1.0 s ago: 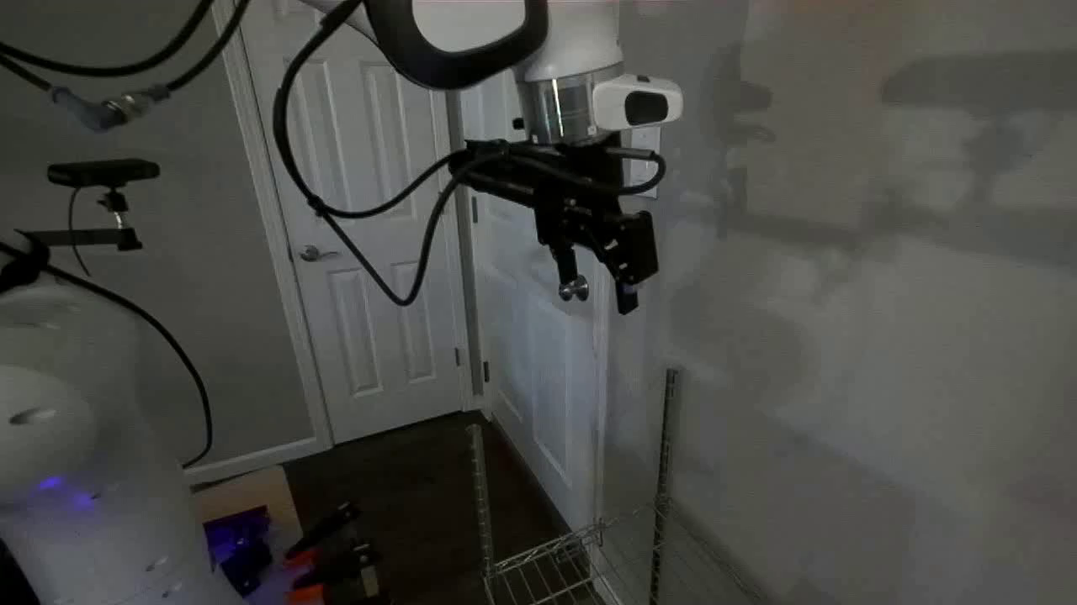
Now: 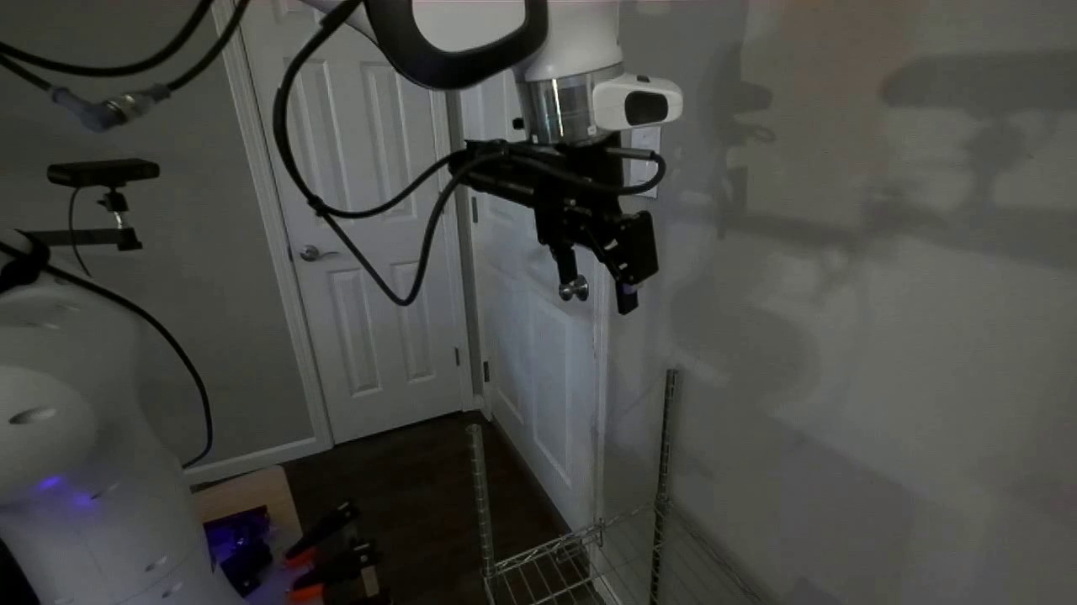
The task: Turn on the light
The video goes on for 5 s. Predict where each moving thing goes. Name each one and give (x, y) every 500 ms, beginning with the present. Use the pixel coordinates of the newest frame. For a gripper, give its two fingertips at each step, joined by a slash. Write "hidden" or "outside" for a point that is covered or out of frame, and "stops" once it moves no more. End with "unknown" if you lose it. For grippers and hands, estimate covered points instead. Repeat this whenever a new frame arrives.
gripper: (626, 311)/(573, 285) (626, 311)/(573, 285) (626, 311)/(573, 285) (626, 311)/(573, 285) (649, 309)/(594, 281) (608, 306)/(582, 292) (580, 292)/(579, 291) (596, 288)/(593, 288) (603, 286)/(600, 286) (604, 285)/(601, 285) (609, 262)/(607, 262)

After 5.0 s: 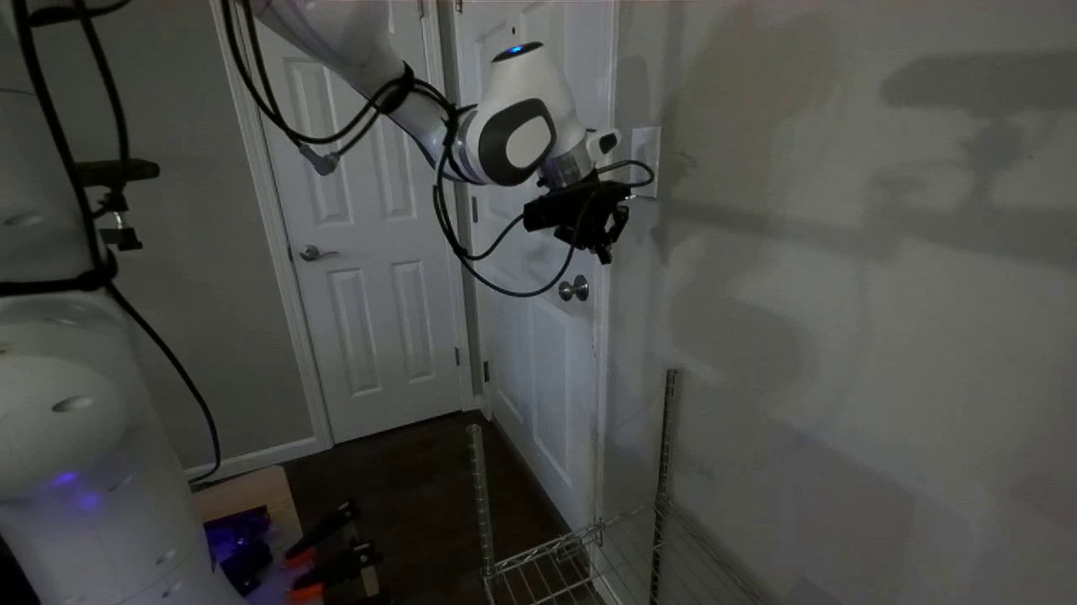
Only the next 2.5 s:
gripper: (609, 262)/(607, 262) (624, 214)/(622, 215) (630, 179)/(628, 180) (633, 148)/(631, 149) (639, 160)/(637, 161) (640, 159)/(639, 159)

